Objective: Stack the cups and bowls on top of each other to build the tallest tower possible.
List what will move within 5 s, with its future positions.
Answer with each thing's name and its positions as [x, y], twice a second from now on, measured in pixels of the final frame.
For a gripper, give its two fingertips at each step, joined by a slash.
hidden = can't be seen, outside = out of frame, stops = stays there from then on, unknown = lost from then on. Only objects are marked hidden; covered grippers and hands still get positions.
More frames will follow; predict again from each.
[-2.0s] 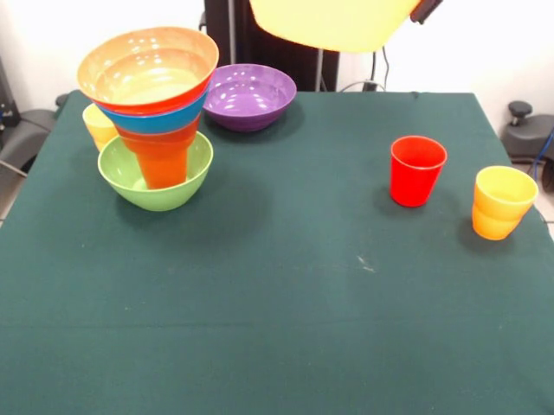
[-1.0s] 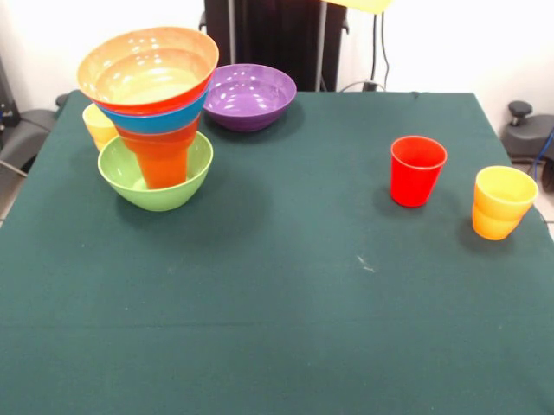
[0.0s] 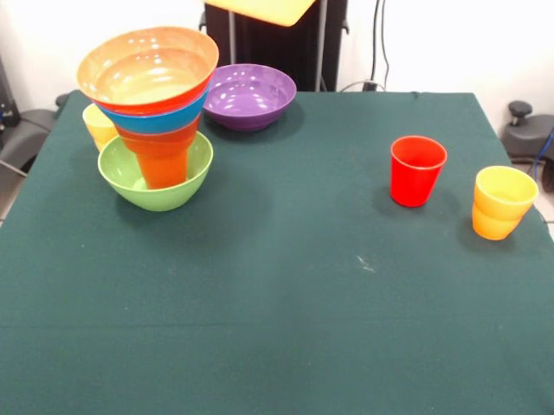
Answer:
large yellow bowl: [251, 2] [223, 10] [212, 17] [185, 24] [182, 33] [186, 40] [175, 37] [163, 29] [156, 30] [153, 39] [151, 42]
gripper: outside [296, 11]/[296, 11] [283, 25]/[283, 25] [264, 28]/[264, 28] [269, 31]/[269, 31] [269, 36]/[269, 36] [259, 31]/[259, 31] [246, 19]/[246, 19] [237, 21]/[237, 21] [232, 33]/[232, 33] [228, 36]/[228, 36]

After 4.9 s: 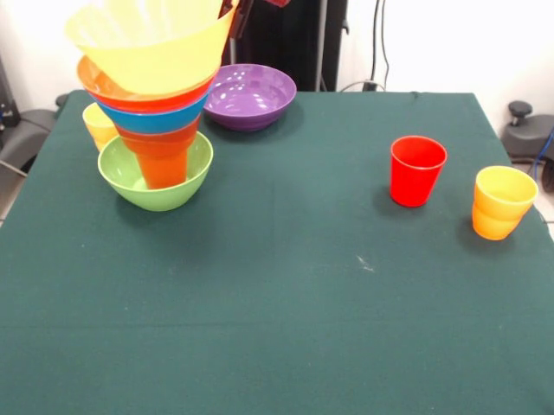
large yellow bowl: [151, 41] [149, 44] [145, 48] [134, 48] [139, 51] stops
gripper: [229, 36]/[229, 36] [227, 38]/[227, 38] [224, 44]/[224, 44] [213, 46]/[213, 46] [221, 54]/[190, 39] [221, 57]/[190, 42] [242, 56]/[210, 43] [256, 40]/[223, 26] [271, 35]/[237, 21] [299, 54]/[263, 41] [335, 79]/[297, 68]

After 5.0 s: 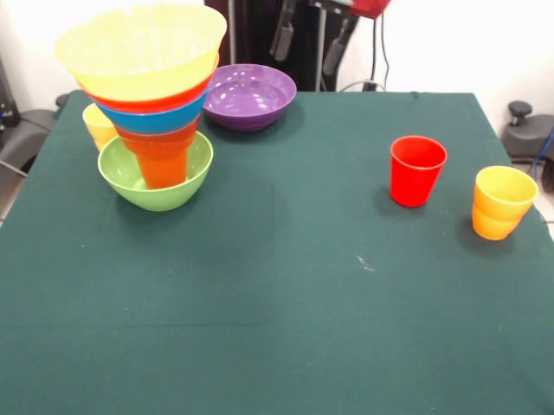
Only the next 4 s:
gripper: [328, 75]/[290, 63] [367, 100]/[327, 90] [387, 115]/[346, 105] [426, 139]/[381, 130] [466, 178]/[417, 169] [495, 194]/[442, 186] [506, 198]/[451, 190] [519, 181]/[464, 174] [510, 84]/[456, 75]

